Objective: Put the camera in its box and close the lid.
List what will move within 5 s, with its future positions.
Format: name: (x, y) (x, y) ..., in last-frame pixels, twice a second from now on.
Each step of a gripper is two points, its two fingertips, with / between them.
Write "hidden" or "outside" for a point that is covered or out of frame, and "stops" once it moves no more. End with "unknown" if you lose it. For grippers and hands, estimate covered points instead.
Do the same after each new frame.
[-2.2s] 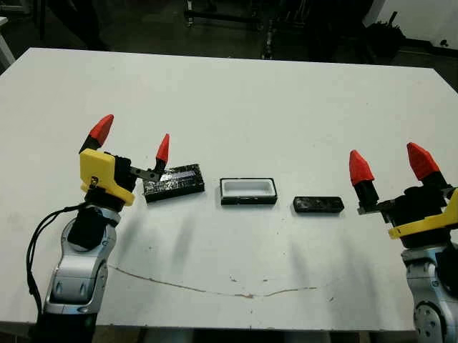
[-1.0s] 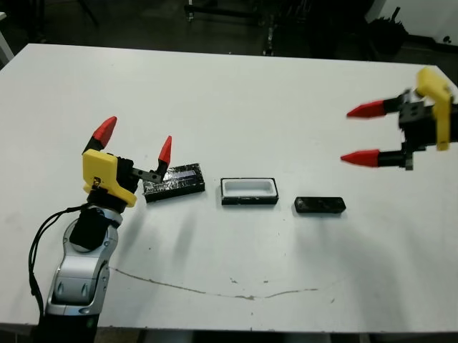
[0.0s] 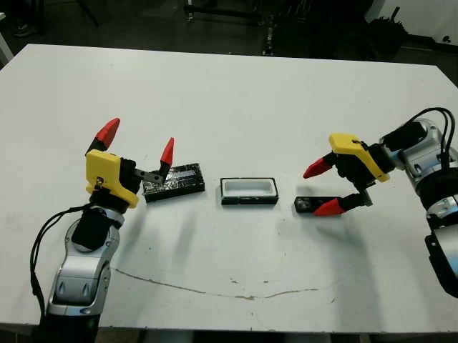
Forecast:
small black camera: (320, 205) (320, 205) (320, 205) (320, 205) (324, 199) (322, 189) (300, 176) (273, 161) (255, 156) (251, 166) (247, 177)
right gripper: (313, 214)/(303, 177) (312, 219)/(301, 182) (314, 222)/(306, 188) (311, 215)/(305, 193) (313, 205)/(311, 190) (312, 194)/(311, 181) (290, 179)/(290, 166) (262, 164)/(264, 151) (244, 159)/(246, 146) (240, 170)/(242, 156) (236, 180)/(237, 167)

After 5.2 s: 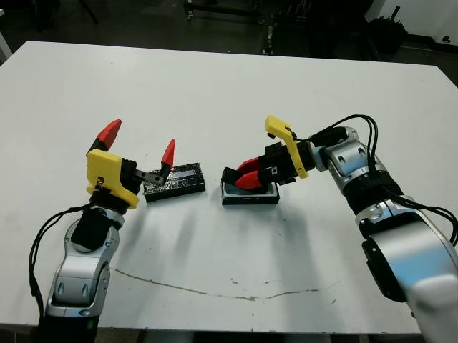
small black camera: (245, 181) (248, 183) (252, 186) (252, 188) stops
left gripper: (120, 120)/(174, 139) (120, 120)/(174, 139) (120, 120)/(174, 139) (120, 120)/(174, 139) (121, 119)/(174, 139) (122, 119)/(176, 140) (130, 114)/(177, 142) (156, 106)/(181, 153) (183, 149)/(188, 189) (180, 161)/(183, 199) (180, 163)/(184, 203)
right gripper: (234, 184)/(235, 171) (236, 188)/(237, 174) (242, 192)/(242, 177) (250, 193)/(248, 177) (257, 187)/(257, 158) (271, 164)/(277, 126) (295, 138)/(321, 116) (338, 172)/(356, 167) (351, 174)/(356, 171) stops

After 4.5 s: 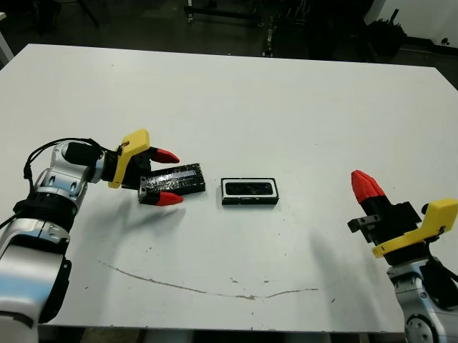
glossy black box lid: (174, 183) (174, 183) (174, 183) (174, 182) (175, 180) (190, 165) (208, 171) (218, 181) (224, 185) (230, 186) (242, 187)
left gripper: (180, 161)/(183, 199) (180, 163)/(184, 203) (175, 168)/(182, 205) (174, 166)/(182, 196) (177, 166)/(186, 191) (189, 151)/(200, 174) (207, 157)/(218, 180) (217, 168)/(228, 190) (223, 171)/(233, 195) (230, 172)/(239, 198) (241, 173)/(250, 202)

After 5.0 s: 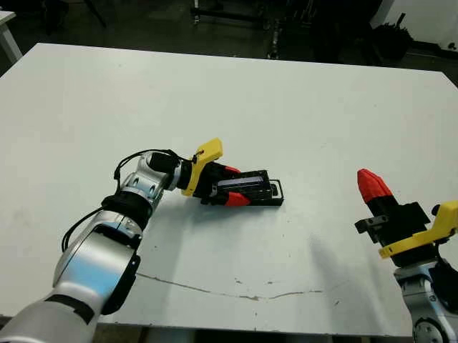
glossy black box lid: (242, 187) (245, 187) (251, 187) (258, 188) (261, 190) (261, 191) (258, 192) (252, 191) stops
left gripper: (241, 173)/(250, 202) (244, 173)/(254, 202) (249, 174)/(260, 202) (256, 174)/(267, 203) (259, 175)/(269, 205) (261, 175)/(269, 210) (261, 175)/(268, 213) (256, 173)/(263, 210) (218, 151)/(221, 190) (197, 116)/(219, 143) (216, 131)/(234, 147)
right gripper: (359, 171)/(364, 169) (360, 172)/(364, 170) (361, 172)/(366, 170) (377, 168)/(381, 166) (381, 167)/(386, 165) (381, 168)/(385, 167) (380, 169)/(385, 168) (379, 169)/(384, 168) (378, 168)/(382, 167) (375, 166)/(380, 165) (374, 166)/(378, 165)

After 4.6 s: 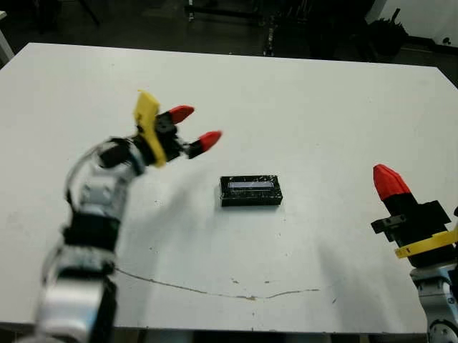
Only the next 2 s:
left gripper: (194, 109)/(221, 132) (221, 136)/(237, 150) (249, 164)/(254, 169) (237, 145)/(240, 148) (217, 115)/(220, 118)
right gripper: (375, 166)/(379, 164) (373, 166)/(378, 165) (372, 167)/(376, 165) (368, 166)/(372, 164) (364, 165)/(368, 163)

